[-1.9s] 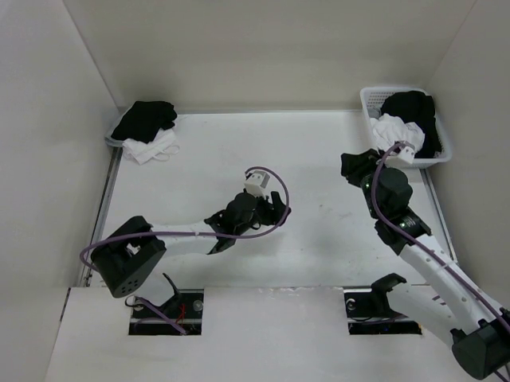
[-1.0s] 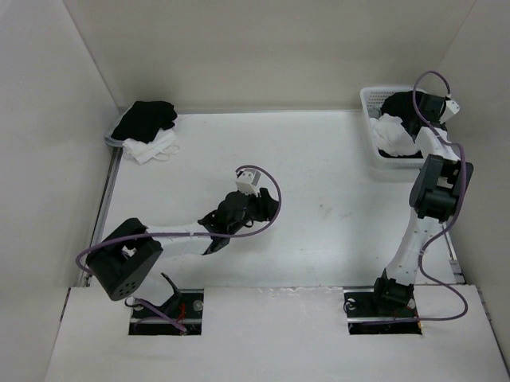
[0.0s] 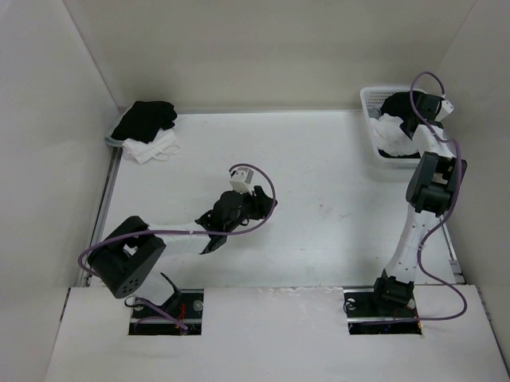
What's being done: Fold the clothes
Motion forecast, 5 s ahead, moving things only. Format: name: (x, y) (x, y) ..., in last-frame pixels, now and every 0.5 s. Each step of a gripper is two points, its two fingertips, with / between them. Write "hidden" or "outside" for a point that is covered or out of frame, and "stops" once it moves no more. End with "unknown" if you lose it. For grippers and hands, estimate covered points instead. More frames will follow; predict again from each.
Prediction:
white tank top: (396, 135) (392, 125) (270, 207) (260, 213) (257, 215) (257, 215) (257, 215) (257, 215) (257, 214) (244, 216) (243, 216)
robot's left gripper: (265, 199)/(276, 201) (265, 198)/(276, 199) (231, 177)/(242, 174) (229, 209)/(236, 207) (220, 221)/(228, 220) (209, 235)/(219, 231) (220, 254)/(228, 251) (225, 252)/(233, 249) (226, 231)/(228, 230) (209, 203)/(211, 202) (194, 194)/(196, 192)
robot's right gripper: (408, 131)/(408, 131) (404, 114)/(404, 114) (316, 124)/(321, 126) (301, 214)/(305, 215) (269, 231)/(278, 231) (269, 217)/(275, 217) (269, 213)/(277, 214) (275, 213)/(285, 215) (299, 205)/(310, 208) (305, 222)/(308, 223) (291, 248)/(298, 248)

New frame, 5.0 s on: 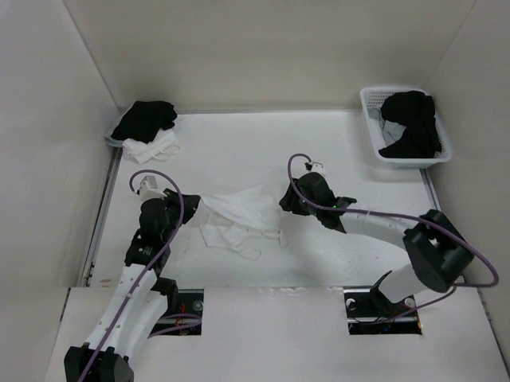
white tank top: (243, 216) (243, 216) (243, 216) (245, 215) (252, 195) (307, 227) (321, 155) (297, 152) (278, 165) (283, 164) (284, 164)
robot's left gripper: (196, 197)/(198, 196) (197, 198)/(199, 196) (197, 198)/(199, 197) (198, 196)/(199, 194) (169, 155)/(170, 154) (183, 140)/(185, 139) (261, 153)/(264, 151) (267, 182)/(276, 178) (247, 182)/(258, 175) (257, 189)/(271, 186) (268, 173)/(271, 172)
robot's right gripper: (281, 202)/(290, 204) (271, 212)/(280, 213) (275, 222)/(280, 223) (287, 213)/(287, 213) (338, 173)/(338, 173) (332, 137)/(332, 137) (314, 118)/(314, 118) (306, 109)/(306, 109) (288, 102)/(288, 102) (288, 104)/(288, 104) (289, 111)/(289, 111)

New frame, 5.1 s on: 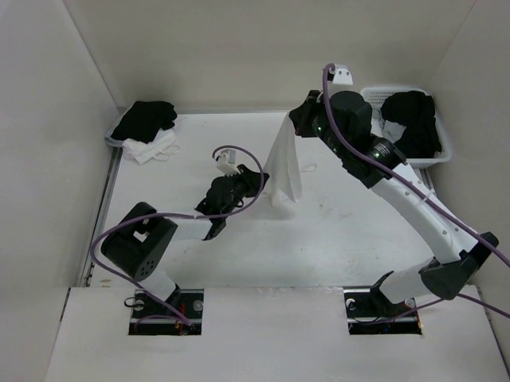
white tank top: (284, 165) (252, 163) (230, 158) (250, 179) (261, 187) (261, 187) (261, 187) (258, 189) (252, 193) stops
robot's left gripper: (265, 174)/(267, 173) (208, 112)/(210, 111) (208, 63)/(212, 63) (275, 165)/(288, 168) (226, 186)/(240, 184) (206, 223)/(216, 218) (211, 220)/(218, 217) (211, 214)/(213, 213) (204, 226)/(206, 224) stops
robot's right gripper: (291, 111)/(291, 111) (291, 146)/(291, 146) (252, 192)/(252, 192) (298, 205)/(298, 205) (312, 208)/(317, 210) (316, 215)/(317, 216) (314, 217)/(315, 217) (315, 216)/(321, 219) (298, 226)/(301, 228) (293, 231)/(298, 233) (301, 229)/(301, 229)

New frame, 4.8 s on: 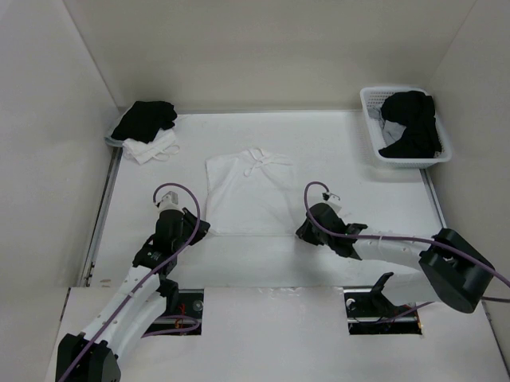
white tank top: (250, 194) (257, 193) (262, 191) (255, 178) (254, 106) (253, 162) (260, 202) stops
robot's left gripper: (206, 225)/(208, 223) (203, 212)/(204, 211) (158, 151)/(160, 150) (187, 127)/(189, 125) (174, 86)/(175, 84) (191, 196)/(193, 194) (204, 227)/(207, 225) (215, 248)/(224, 245) (215, 249)/(223, 246) (219, 252)/(224, 250) (222, 248)/(224, 248)
robot's right gripper: (297, 231)/(299, 232) (312, 211)/(312, 211) (363, 155)/(363, 155) (323, 120)/(323, 120) (328, 80)/(328, 80) (312, 195)/(312, 195) (304, 236)/(304, 236) (309, 235)/(309, 235) stops

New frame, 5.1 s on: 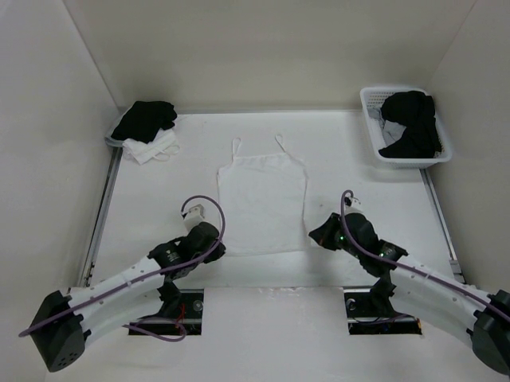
white tank top: (261, 204) (258, 209) (257, 194) (257, 184) (257, 174) stops
robot's left gripper: (222, 247)/(224, 246) (207, 234)/(209, 233) (199, 185)/(201, 184) (207, 149)/(209, 148) (202, 158)/(208, 152) (200, 198)/(207, 192) (207, 195)/(211, 191) (207, 191)/(210, 187) (207, 190)/(210, 186) (208, 190)/(209, 189) (204, 190)/(205, 189)
robot's right gripper: (309, 233)/(309, 233) (311, 244)/(311, 244) (310, 187)/(310, 187) (302, 146)/(302, 146) (304, 147)/(310, 150) (306, 195)/(307, 196) (302, 198)/(308, 201) (302, 194)/(308, 197) (303, 193)/(308, 196) (301, 194)/(304, 196) (303, 192)/(303, 192)

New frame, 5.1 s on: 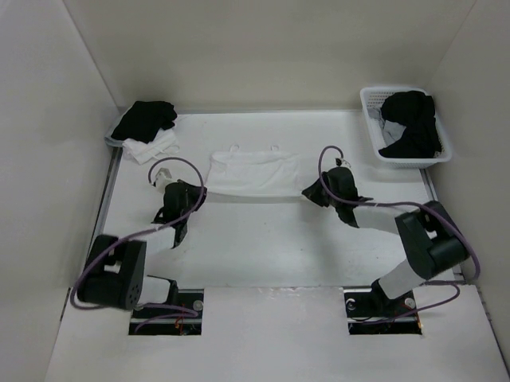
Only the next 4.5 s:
white tank top: (254, 174) (249, 214) (253, 220) (259, 206) (261, 208) (261, 212) (263, 217) (263, 217) (262, 217) (258, 216)
robot's left gripper: (203, 189)/(204, 187) (184, 189)/(185, 189) (198, 209)/(200, 208) (208, 181)/(210, 180) (205, 190)/(206, 189) (205, 219)/(206, 218) (203, 228)/(208, 225) (225, 212)/(230, 209) (217, 212)/(222, 209) (213, 204)/(218, 201)
robot's right gripper: (303, 191)/(303, 191) (317, 205)/(317, 205) (312, 204)/(312, 204) (309, 179)/(309, 179) (314, 194)/(314, 194) (315, 215)/(315, 215) (315, 217)/(321, 220) (310, 199)/(310, 199) (310, 206)/(310, 206) (311, 202)/(316, 204)

